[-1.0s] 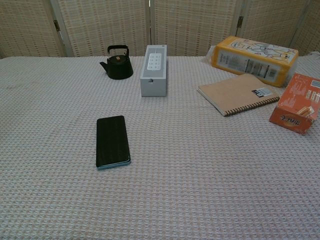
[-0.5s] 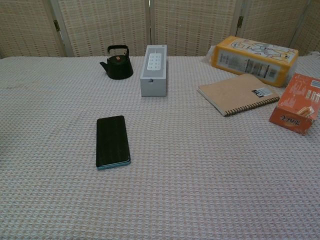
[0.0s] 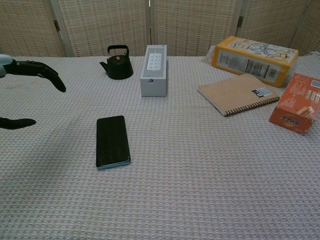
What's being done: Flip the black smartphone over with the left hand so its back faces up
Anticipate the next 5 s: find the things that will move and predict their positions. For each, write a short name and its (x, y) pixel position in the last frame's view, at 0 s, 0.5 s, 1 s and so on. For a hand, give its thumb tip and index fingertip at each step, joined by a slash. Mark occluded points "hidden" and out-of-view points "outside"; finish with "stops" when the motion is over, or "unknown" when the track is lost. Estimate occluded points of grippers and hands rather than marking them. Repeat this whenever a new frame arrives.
black smartphone with blue back: (113, 142) (113, 142) (113, 142) (112, 142) (108, 144) (96, 146) (96, 146) (96, 146) (96, 146) (96, 146) (102, 145)
left robot hand: (35, 122)/(65, 91) (111, 125)/(127, 113) (133, 132)/(138, 121) (130, 132)/(131, 123) (117, 133)/(117, 125) (86, 136)/(91, 126) (68, 144)/(98, 119) (80, 155)/(114, 130) (94, 166)/(125, 141) (98, 166)/(125, 144) (105, 166)/(131, 142)

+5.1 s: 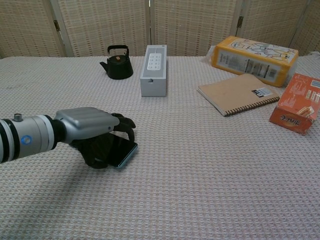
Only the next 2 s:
black smartphone with blue back: (103, 145) (125, 128) (127, 119) (110, 120) (102, 130)
left robot hand: (107, 166)/(133, 142) (125, 139)/(147, 109) (123, 120)/(143, 94) (106, 109)/(122, 89) (94, 104)/(109, 86)

